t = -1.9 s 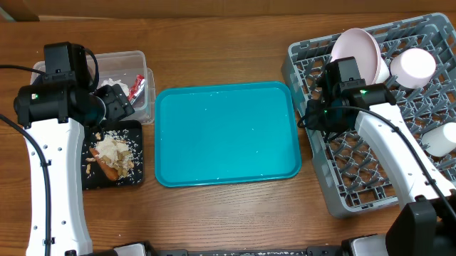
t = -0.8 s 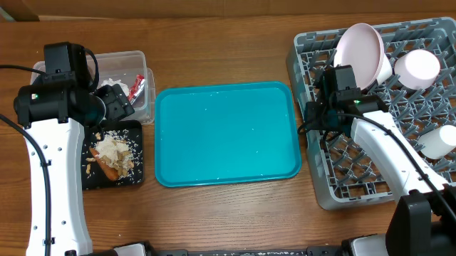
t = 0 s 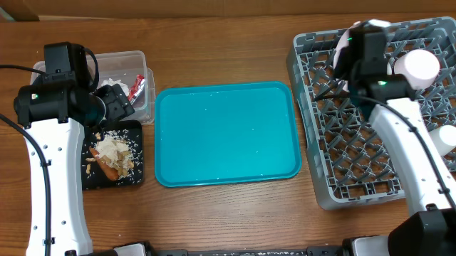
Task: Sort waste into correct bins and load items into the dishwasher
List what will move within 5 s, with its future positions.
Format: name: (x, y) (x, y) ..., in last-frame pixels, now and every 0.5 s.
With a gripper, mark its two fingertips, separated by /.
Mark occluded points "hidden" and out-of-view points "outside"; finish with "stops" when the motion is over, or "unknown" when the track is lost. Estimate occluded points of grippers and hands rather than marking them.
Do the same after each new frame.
pink plate: (358, 58) (358, 58) (350, 59) (340, 61) (336, 62) stops
robot's left gripper: (98, 124)/(127, 107) (98, 124)/(127, 107) (98, 124)/(127, 107) (97, 124)/(127, 107) (97, 125)/(128, 107) (124, 107)/(164, 99) (124, 142)/(165, 136) (121, 160)/(161, 153) (126, 174)/(163, 163) stops
robot's right gripper: (356, 56)/(372, 60) (413, 54)/(414, 54) (367, 65)/(368, 65) (355, 72)/(356, 72) (351, 75)/(362, 77) (341, 60)/(376, 64) (330, 96)/(368, 100) (338, 110)/(377, 113) (337, 132)/(376, 136) (333, 133)/(371, 137) (346, 140)/(389, 140)

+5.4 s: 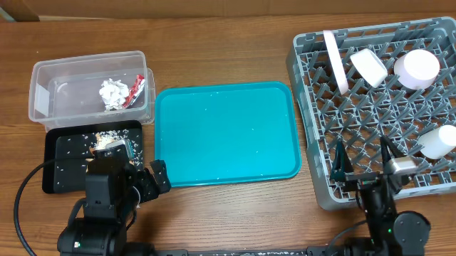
robot's left gripper: (127, 175)/(163, 163) (127, 175)/(163, 163) (127, 175)/(163, 163) (127, 175)/(163, 163) (124, 179)/(161, 166) (116, 144)/(155, 139) (127, 150)/(165, 150) stops
robot's right gripper: (339, 141)/(381, 135) (324, 147)/(361, 140) stops

